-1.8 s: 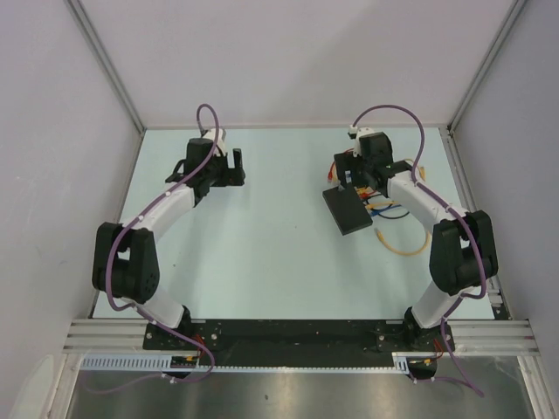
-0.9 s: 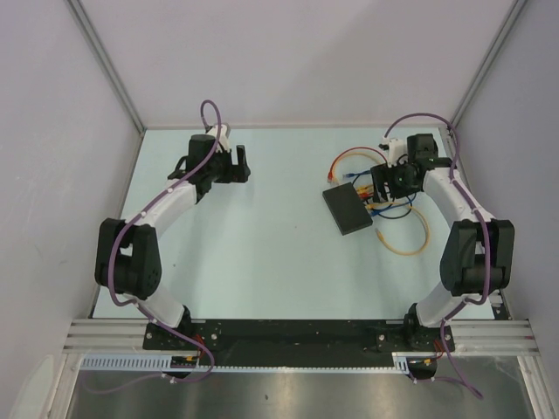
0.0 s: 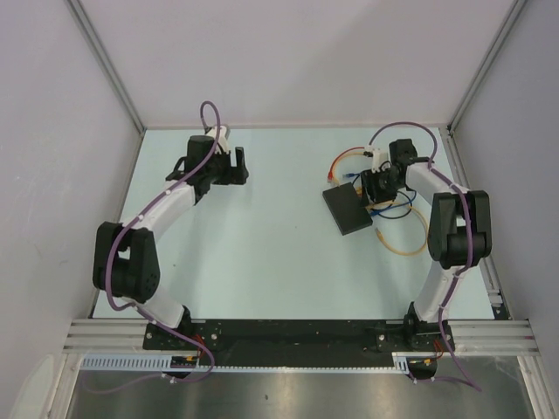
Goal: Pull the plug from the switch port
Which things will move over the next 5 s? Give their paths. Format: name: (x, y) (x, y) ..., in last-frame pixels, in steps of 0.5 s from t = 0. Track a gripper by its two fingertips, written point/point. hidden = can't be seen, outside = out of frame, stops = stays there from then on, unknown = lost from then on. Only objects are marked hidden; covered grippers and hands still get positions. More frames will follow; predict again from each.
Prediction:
black network switch: (348, 209) (346, 209) (345, 209) (340, 212) (330, 218) (320, 223) (319, 223) (312, 223) (297, 224) stops
kinked yellow network cable: (397, 172) (396, 172) (395, 173) (392, 177) (386, 186) (377, 196) (377, 197) (372, 199) (365, 210) stops
curved yellow network cable: (361, 174) (360, 174) (360, 174) (356, 176) (349, 180) (341, 186) (341, 186) (338, 188) (332, 193) stops
red network cable: (360, 171) (359, 171) (359, 172) (356, 175) (349, 180) (341, 186) (341, 186) (337, 188) (332, 194) stops
blue network cable: (383, 192) (383, 192) (383, 193) (379, 197) (373, 204) (367, 211) (367, 211) (362, 214) (352, 221) stops
black network cable: (385, 198) (384, 199) (384, 199) (381, 204) (374, 211) (364, 218) (364, 219) (357, 224) (346, 231) stops
looped yellow network cable: (400, 229) (400, 228) (399, 228) (395, 232) (385, 240) (375, 248) (374, 248) (364, 252) (342, 261) (337, 263) (337, 263)
robot's left gripper: (223, 172)/(247, 173) (221, 176)/(246, 177) (221, 175)/(246, 176) (221, 175)/(245, 176) (221, 175)/(245, 176) (222, 176)/(246, 178) (224, 177)/(248, 180) (224, 179)/(247, 182) (228, 180)/(251, 184) (256, 187)/(271, 194) (282, 202)/(282, 202)
robot's right gripper: (361, 206)/(370, 203) (351, 207)/(360, 204) (359, 202)/(374, 198) (355, 207)/(367, 204) (332, 222)/(341, 218) (337, 217)/(348, 210) (363, 211)/(370, 201) (357, 221)/(357, 221) (334, 230)/(339, 220) (319, 194)/(326, 187) (321, 203)/(326, 199)

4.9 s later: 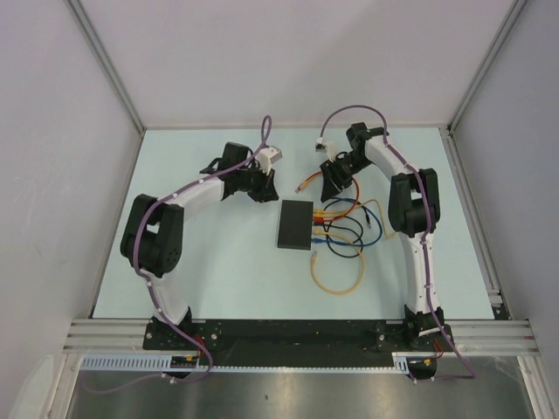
kinked yellow network cable: (365, 214) (365, 214) (365, 214) (365, 214) (365, 215) (363, 220) (362, 223) (362, 225) stops
blue network cable: (350, 223) (350, 223) (350, 223) (350, 223) (349, 224) (347, 226) (346, 228) (346, 231) stops
robot's left gripper: (278, 198)/(278, 198) (282, 209)/(282, 209) (283, 207)/(283, 207) (283, 208)/(283, 208) (282, 207)/(282, 207) (282, 207)/(282, 207) (283, 208)/(283, 208) (284, 208)/(284, 208) (284, 208)/(284, 208) (283, 200)/(283, 200) (288, 215)/(288, 215)
robot's right gripper: (322, 201)/(326, 197) (318, 208)/(322, 205) (315, 210)/(318, 209) (314, 212)/(316, 211) (315, 211)/(316, 211) (315, 212)/(315, 212) (316, 213)/(316, 213) (318, 214)/(318, 214) (319, 216)/(319, 216) (318, 216)/(318, 216) (312, 216)/(312, 216)

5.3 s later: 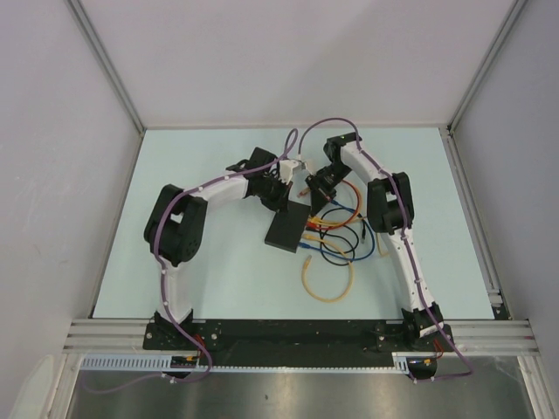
kinked yellow network cable: (359, 230) (359, 230) (359, 230) (360, 230) (362, 231) (362, 231) (363, 231) (367, 230) (386, 224) (404, 211) (415, 179)
robot's right gripper: (312, 216)/(312, 216) (312, 217)/(312, 217) (313, 215)/(313, 215) (317, 218)/(317, 218) (320, 215)/(322, 214) (336, 207)/(342, 203) (364, 216)/(378, 207) (377, 220)/(380, 218) (397, 212)/(397, 212) (415, 202)/(415, 202) (440, 154)/(440, 154)

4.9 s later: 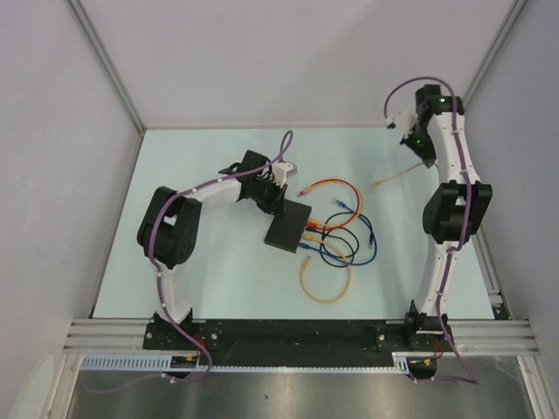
robot's left gripper: (284, 214)/(284, 214) (282, 214)/(282, 214) (268, 207)/(272, 210) (258, 225)/(263, 226) (253, 244)/(257, 246) (253, 242)/(254, 242) (259, 232)/(259, 232) (266, 238)/(266, 238) (265, 239)/(265, 239) (271, 213)/(272, 213) (275, 227)/(275, 227)
robot's right gripper: (430, 166)/(430, 166) (420, 172)/(421, 172) (366, 171)/(380, 166) (323, 211)/(331, 206) (297, 213)/(304, 208) (300, 198)/(301, 197) (321, 205)/(321, 205) (306, 206)/(306, 206) (303, 200)/(303, 200) (325, 195)/(332, 190) (318, 211)/(323, 207)

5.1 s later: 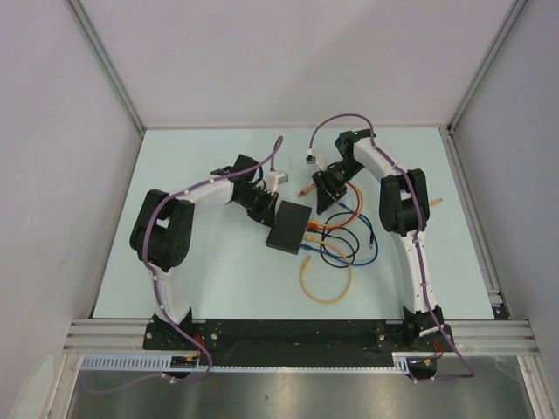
robot's right gripper: (318, 213)/(323, 210) (312, 220)/(317, 218) (309, 222)/(313, 222) (310, 223)/(312, 223) (311, 223)/(312, 223) (310, 222)/(313, 223) (312, 223)/(313, 223) (312, 222)/(313, 222) (315, 223)/(316, 224) stops

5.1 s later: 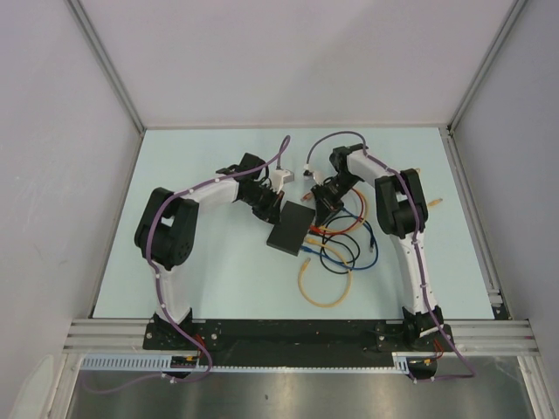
curved yellow network cable: (341, 208) (341, 208) (341, 208) (341, 208) (346, 213) (376, 197) (383, 179) stops
red network cable: (336, 209) (336, 209) (336, 209) (336, 209) (336, 209) (336, 209) (336, 209) (336, 209) (336, 209) (331, 205) (326, 201)
robot's left gripper: (280, 225)/(280, 225) (280, 225)/(280, 225) (281, 223)/(281, 223) (282, 222)/(282, 222) (282, 222)/(282, 222) (285, 222)/(285, 222) (285, 222)/(285, 222) (283, 221)/(283, 221) (261, 226)/(261, 226) (262, 244)/(262, 244) (264, 245)/(264, 245)
robot's right gripper: (317, 228)/(318, 227) (318, 220)/(321, 219) (354, 191)/(361, 189) (363, 202)/(373, 200) (370, 204)/(370, 204) (401, 177)/(401, 177) (404, 163)/(404, 163) (386, 154)/(399, 149) (326, 213)/(326, 213) (322, 219)/(322, 219) (305, 214)/(305, 214)

